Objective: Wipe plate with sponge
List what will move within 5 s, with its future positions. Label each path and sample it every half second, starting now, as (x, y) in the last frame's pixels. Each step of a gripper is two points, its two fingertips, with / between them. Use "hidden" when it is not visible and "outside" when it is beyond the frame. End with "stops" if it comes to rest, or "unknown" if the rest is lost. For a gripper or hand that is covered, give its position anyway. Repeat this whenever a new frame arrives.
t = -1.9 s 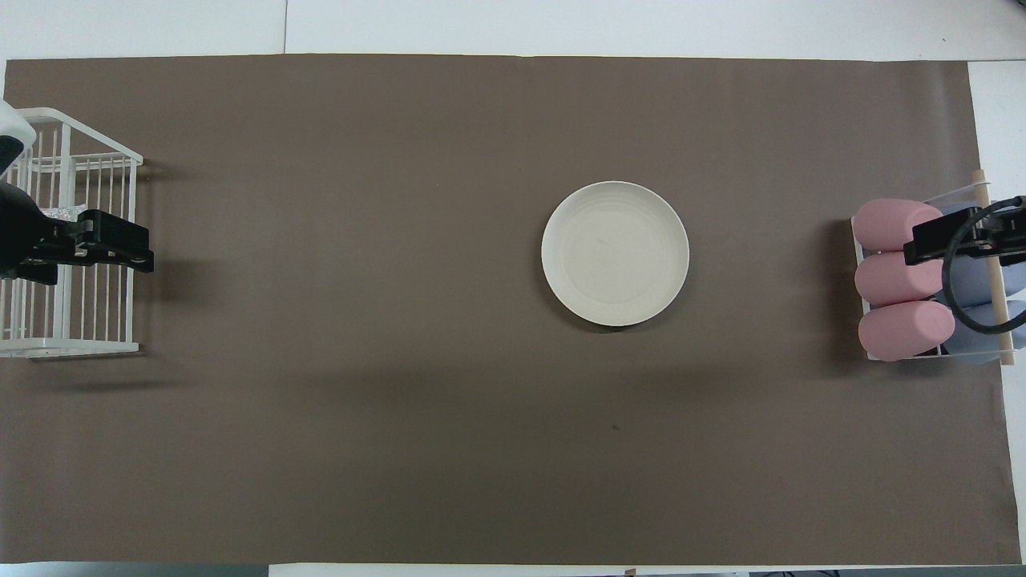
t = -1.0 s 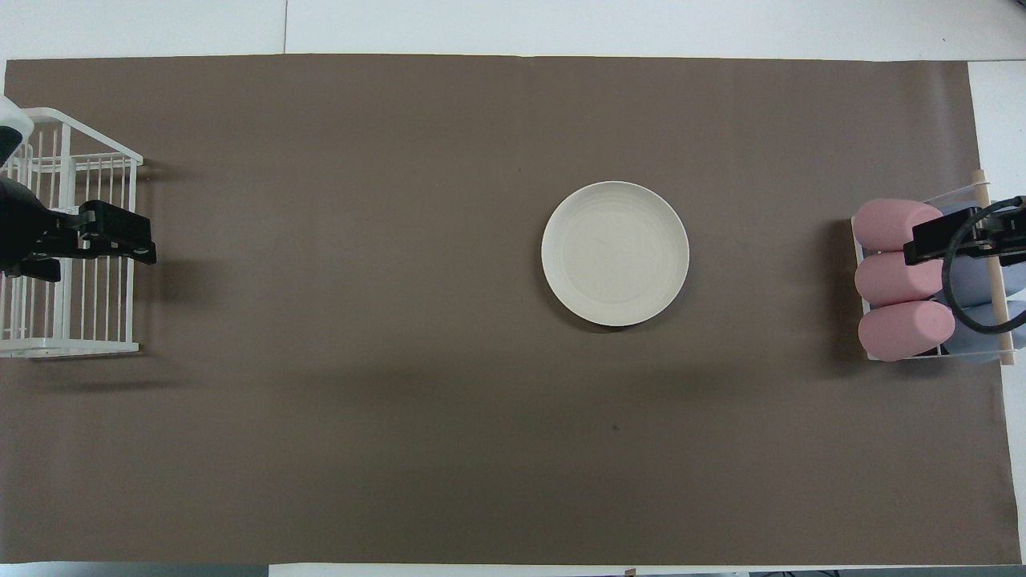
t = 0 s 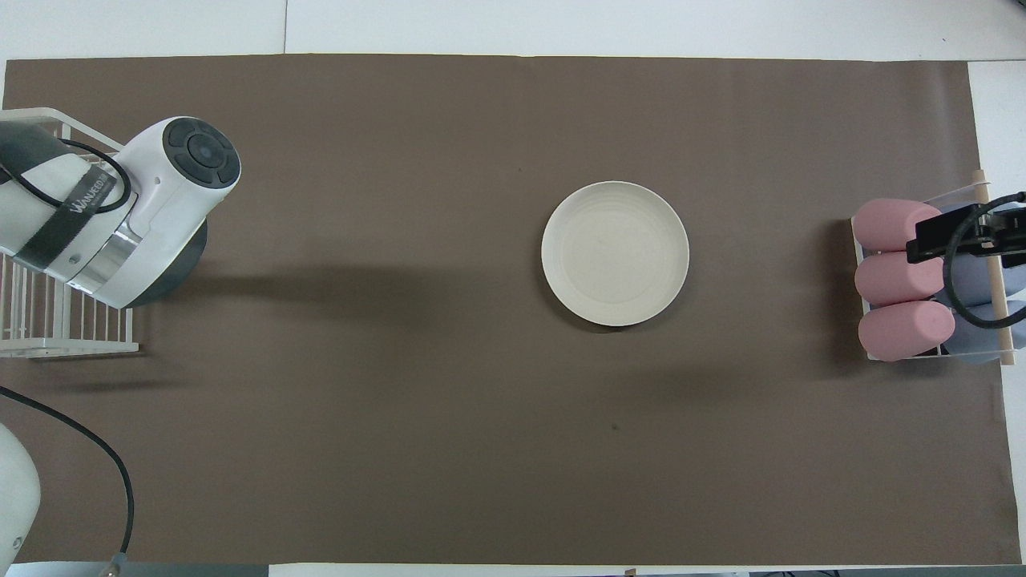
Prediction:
silver mesh sponge: hidden hidden hidden hidden hidden (257, 235) (374, 293) (447, 359) (460, 377) (458, 386) (452, 385)
robot's left gripper: (118, 248)/(38, 223) (100, 256)/(23, 232) (62, 252)/(49, 248) (50, 242)/(46, 241) (125, 250)/(122, 250) (231, 223)/(229, 226) (344, 288)/(344, 290) (419, 365)/(418, 365) (425, 387)/(426, 387) stops
robot's right gripper: (1003, 255)/(913, 251) (1019, 271)/(929, 248) (1008, 290)/(925, 244) (980, 313)/(905, 252) (968, 320)/(892, 258) (883, 337)/(832, 256) (754, 368)/(723, 277) (591, 406)/(581, 310) (525, 417)/(518, 328) (506, 447)/(498, 360) (485, 408)/(481, 329)

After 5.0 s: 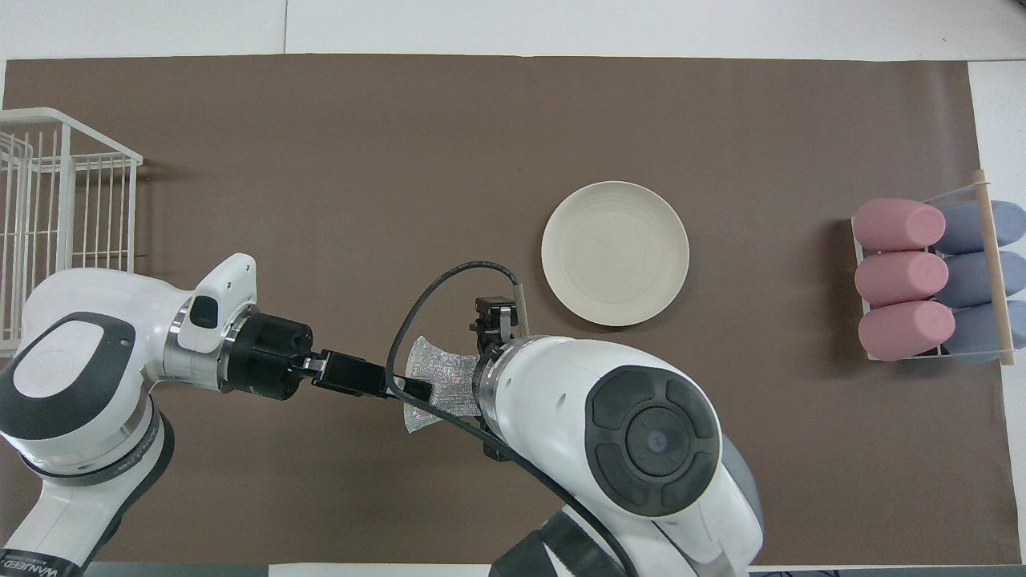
silver mesh sponge: (452, 385) (451, 386) (449, 389) (447, 391) (459, 385) (533, 341) (580, 313) (589, 304) (621, 288) (624, 284) (584, 286)
robot's left gripper: (426, 392)/(426, 392) (426, 393)/(426, 393) (425, 392)/(425, 393) (425, 393)/(425, 393) (418, 397)/(415, 400) (369, 389)/(350, 391) (298, 369)/(256, 368) (276, 365)/(224, 361) (274, 360)/(222, 357) stops
robot's right gripper: (485, 408)/(481, 329) (496, 430)/(489, 348) (491, 410)/(487, 367) (486, 394)/(485, 385) (487, 393)/(486, 384) (567, 333)/(564, 325) (603, 301)/(601, 295) (612, 291)/(610, 285) (645, 269)/(642, 264) (643, 268)/(641, 263) (594, 281)/(591, 276)

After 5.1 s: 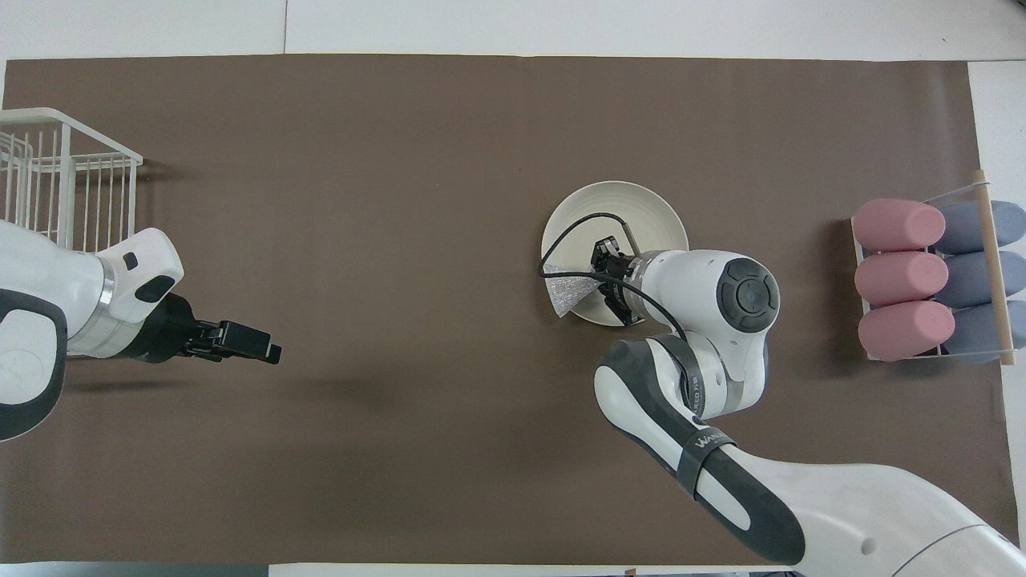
silver mesh sponge: (574, 287) (618, 276) (604, 277) (584, 284) (612, 277) (604, 277) (622, 294) (587, 378) (508, 417) (490, 404) (489, 401)
robot's left gripper: (273, 354)/(220, 353) (273, 352)/(220, 352) (273, 352)/(220, 352) (273, 352)/(220, 351) (273, 351)/(220, 352) (273, 348)/(220, 349) (280, 342)/(227, 349) (324, 297)/(292, 334) (345, 270)/(334, 326) (388, 296)/(376, 357) (472, 342)/(449, 400)
robot's right gripper: (595, 280)/(593, 275) (638, 259)/(635, 254) (624, 264)/(622, 259) (589, 280)/(587, 275) (643, 256)/(640, 251) (626, 266)/(623, 261) (641, 273)/(637, 267) (645, 362)/(642, 353) (545, 418)/(543, 408) (533, 400)/(531, 390) (534, 398)/(532, 388)

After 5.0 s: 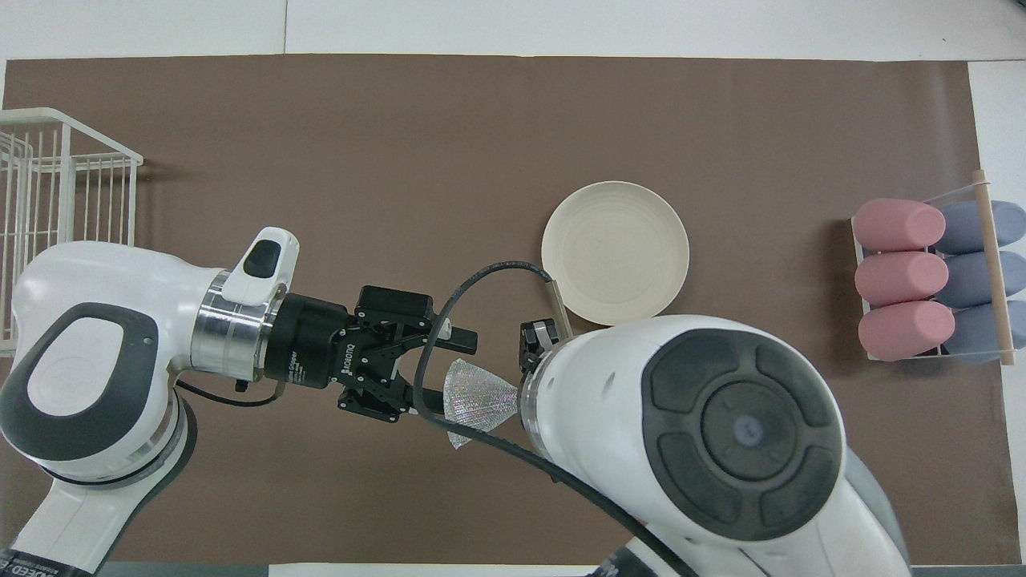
silver mesh sponge: (489, 401) (489, 402) (488, 403) (481, 388) (425, 343) (342, 322) (242, 315) (110, 285) hidden hidden hidden
robot's left gripper: (472, 342)/(449, 400) (485, 362)/(466, 406) (487, 390)/(486, 394) (474, 379)/(472, 383) (401, 321)/(400, 325) (313, 310)/(311, 313) (239, 315)/(236, 317) (98, 274)/(92, 275) (5, 218)/outside (1, 210)/outside (32, 225)/(27, 224)
robot's right gripper: (534, 398)/(532, 388) (535, 397)/(533, 387) (535, 398)/(533, 388) (576, 406)/(552, 354) (754, 362)/(677, 312) (899, 301)/(817, 279) (921, 281)/(837, 272) (941, 250)/(856, 245) (957, 261)/(872, 257) (971, 273)/(886, 269) (973, 273)/(888, 269)

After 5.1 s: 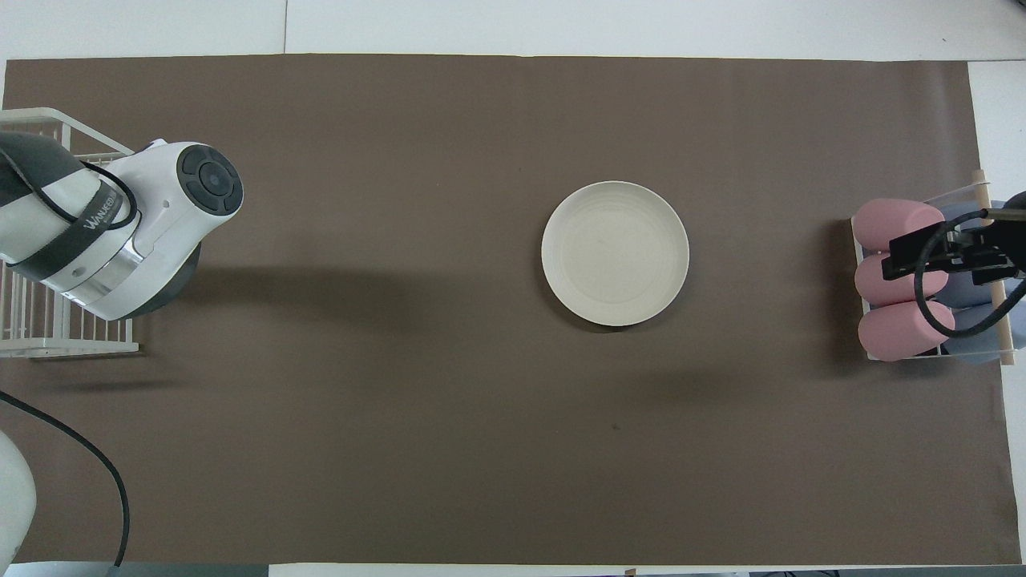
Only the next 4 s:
robot's left gripper: (42, 228)/(37, 228) (95, 228)/(25, 226) (116, 215)/(32, 221) (126, 204)/(40, 224) (142, 198)/(61, 232) (136, 247)/(48, 273) (136, 274)/(45, 299) (144, 295)/(51, 307) (161, 280)/(70, 290)

